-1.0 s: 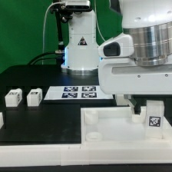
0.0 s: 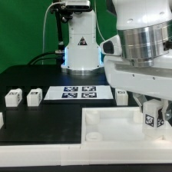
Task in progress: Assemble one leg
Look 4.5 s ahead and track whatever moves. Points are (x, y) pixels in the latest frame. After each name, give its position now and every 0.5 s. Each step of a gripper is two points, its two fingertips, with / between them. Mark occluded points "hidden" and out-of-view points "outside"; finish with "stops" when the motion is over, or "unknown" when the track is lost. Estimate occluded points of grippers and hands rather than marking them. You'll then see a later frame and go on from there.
white square tabletop: (125, 127) (125, 127) (125, 127) (125, 127) (125, 127) (125, 127) (124, 124) (123, 121) (123, 127) (123, 126)
robot gripper: (144, 113)/(165, 120) (153, 114)/(161, 123) (145, 111)/(167, 128) (137, 115)/(170, 120) (139, 120)/(170, 117) (144, 119)/(165, 121) (149, 119)/(161, 125) (154, 119)/(157, 129) (151, 114)/(160, 131) (159, 94)/(166, 111)

